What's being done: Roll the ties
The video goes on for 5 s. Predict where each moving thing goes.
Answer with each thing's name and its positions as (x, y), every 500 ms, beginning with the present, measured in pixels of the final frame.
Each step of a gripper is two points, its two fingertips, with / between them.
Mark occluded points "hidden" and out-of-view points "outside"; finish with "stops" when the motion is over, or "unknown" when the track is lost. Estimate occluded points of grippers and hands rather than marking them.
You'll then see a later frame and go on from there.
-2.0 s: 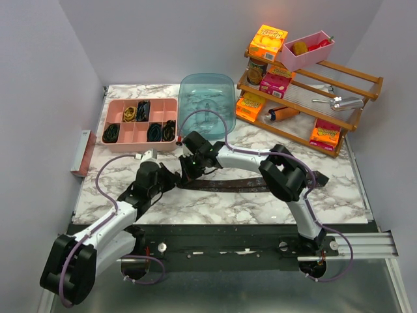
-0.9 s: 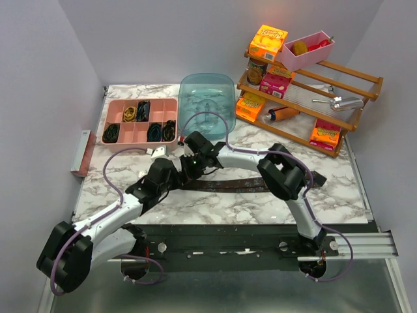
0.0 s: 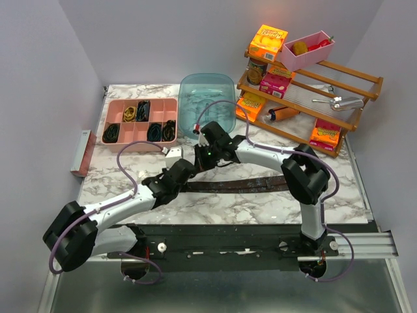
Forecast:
robot's left gripper: (183, 181)/(183, 181) (185, 179)/(185, 179) (183, 178)/(183, 178) (182, 180)/(183, 180) (177, 182)/(178, 182) (172, 183)/(173, 183) (167, 184)/(168, 184) (166, 185)/(167, 185) (172, 179)/(172, 179) (172, 176)/(173, 176) (184, 176)/(184, 176)
robot's right gripper: (194, 172)/(194, 172) (199, 172)/(199, 172) (188, 181)/(188, 181) (183, 182)/(183, 182) (185, 179)/(185, 179) (189, 184)/(189, 184) (191, 186)/(191, 186) (191, 186)/(191, 186) (190, 181)/(190, 181) (211, 174)/(211, 174) (221, 174)/(221, 174)

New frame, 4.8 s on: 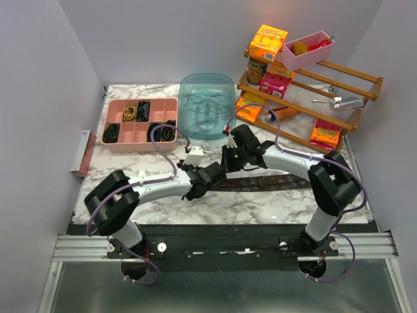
robot's left gripper: (177, 176)/(177, 176) (186, 179)/(186, 179) (191, 181)/(192, 181) (192, 182)/(200, 185) (190, 179)/(206, 181) (170, 178)/(187, 174) (171, 185)/(186, 179) (175, 188)/(188, 182) (181, 187)/(190, 182) (188, 185)/(189, 185) (187, 183)/(188, 183)
robot's right gripper: (219, 173)/(219, 173) (222, 175)/(222, 175) (223, 176)/(223, 176) (223, 176)/(223, 176) (220, 173)/(220, 173) (200, 173)/(200, 173) (193, 177)/(193, 177) (195, 182)/(195, 182) (197, 185)/(197, 185) stops

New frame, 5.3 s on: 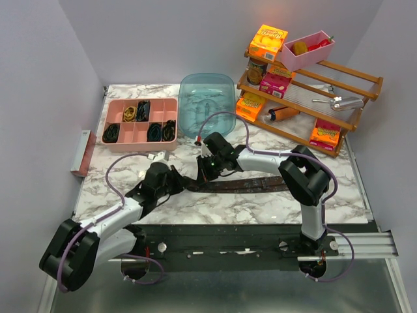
robot's left gripper: (187, 182)/(188, 181) (192, 180)/(193, 180) (195, 180)/(196, 180) (196, 180)/(197, 180) (195, 180)/(196, 180) (193, 180)/(194, 180) (190, 181)/(191, 181) (195, 182)/(196, 182) (199, 184)/(208, 186) (203, 186)/(215, 189) (193, 178)/(207, 179)
robot's right gripper: (197, 184)/(197, 184) (196, 184)/(196, 184) (196, 185)/(196, 185) (196, 185)/(196, 185) (195, 185)/(195, 185) (192, 186)/(192, 186) (199, 176)/(199, 176) (218, 168)/(218, 168) (219, 170)/(219, 170) (219, 170)/(219, 170) (214, 173)/(214, 173)

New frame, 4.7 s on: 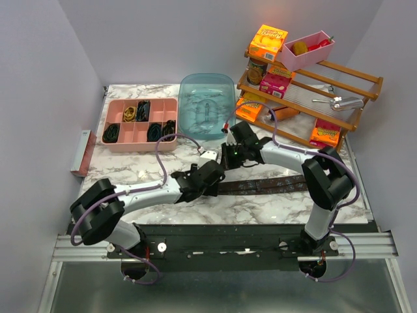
dark brown patterned tie: (257, 186) (257, 186) (257, 186) (257, 186) (257, 186) (255, 187) (252, 187) (250, 186) (247, 186) stops
robot's left gripper: (201, 184)/(215, 187) (186, 178)/(201, 177) (185, 184)/(197, 181) (191, 188)/(201, 184) (198, 186)/(202, 184) (200, 185)/(201, 184) (193, 183)/(195, 183) (192, 184)/(194, 183) (192, 182)/(195, 182) stops
robot's right gripper: (219, 170)/(219, 170) (208, 178)/(208, 178) (204, 182)/(204, 182) (207, 183)/(207, 183) (208, 184)/(208, 184) (208, 184)/(208, 184) (206, 181)/(206, 181) (202, 184)/(202, 184) (201, 185)/(201, 185) stops

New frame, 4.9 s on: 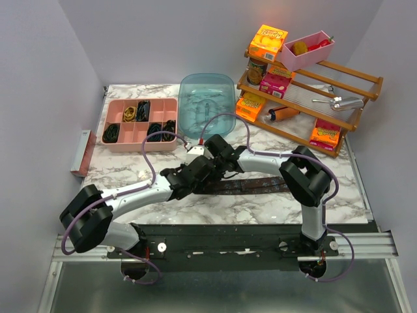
dark brown patterned tie: (246, 186) (244, 186) (245, 186) (247, 186) (252, 186) (256, 186) stops
robot's left gripper: (195, 182)/(198, 182) (190, 182)/(192, 182) (189, 181)/(192, 182) (195, 183)/(197, 184) (202, 184)/(204, 185) (204, 184)/(215, 189) (211, 184)/(224, 189) (203, 180)/(218, 183) (189, 174)/(203, 172) (191, 177)/(204, 175) (194, 180)/(207, 178)
robot's right gripper: (201, 187)/(201, 187) (194, 186)/(194, 186) (196, 186)/(196, 186) (209, 173)/(209, 173) (220, 172)/(220, 172) (221, 172)/(221, 172) (223, 172)/(223, 172) (221, 170)/(221, 170) (213, 177)/(213, 177) (216, 180)/(216, 180) (220, 181)/(220, 181)

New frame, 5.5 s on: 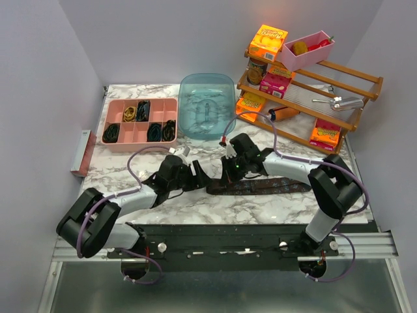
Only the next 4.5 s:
dark brown patterned tie: (259, 186) (257, 187) (256, 188) (250, 187) (241, 184) (238, 184) (236, 185) stops
robot's left gripper: (201, 183)/(212, 180) (208, 185)/(216, 183) (212, 184)/(214, 183) (204, 182)/(207, 181) (193, 179)/(197, 179) (190, 180)/(194, 180) stops
robot's right gripper: (221, 183)/(221, 183) (220, 184)/(220, 184) (219, 183)/(219, 183) (210, 181)/(210, 181) (201, 179)/(201, 179) (201, 180)/(201, 180) (200, 185)/(200, 185) (198, 186)/(198, 186) stops

